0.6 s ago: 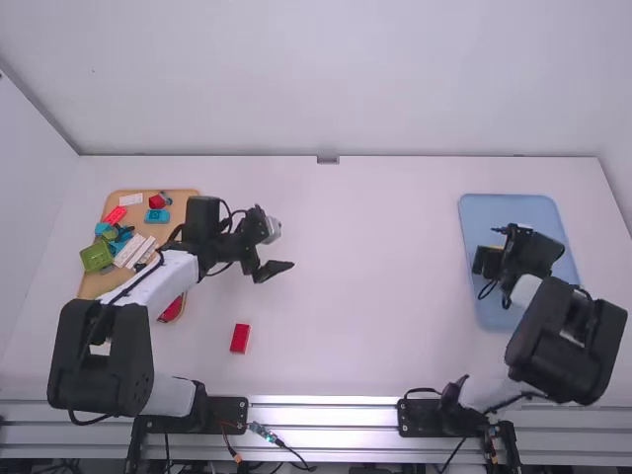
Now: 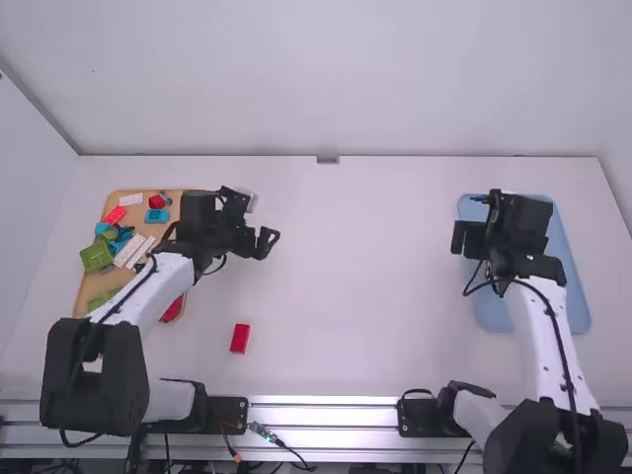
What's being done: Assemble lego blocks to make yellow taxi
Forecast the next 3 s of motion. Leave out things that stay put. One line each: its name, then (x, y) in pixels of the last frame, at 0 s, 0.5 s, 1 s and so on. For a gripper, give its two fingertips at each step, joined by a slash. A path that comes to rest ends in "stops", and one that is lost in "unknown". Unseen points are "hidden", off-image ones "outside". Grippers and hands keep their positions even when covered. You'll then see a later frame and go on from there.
robot's left gripper: (248, 222)/(280, 235) (216, 212)/(254, 217) (197, 216)/(227, 218) (199, 251)/(214, 252) (212, 281)/(213, 281) (207, 275)/(207, 275) (205, 272)/(205, 272)
robot's right gripper: (458, 229)/(503, 233) (426, 235)/(468, 234) (437, 235)/(469, 236) (447, 251)/(463, 252) (446, 283)/(447, 283) (452, 275)/(452, 275) (455, 272)/(455, 272)

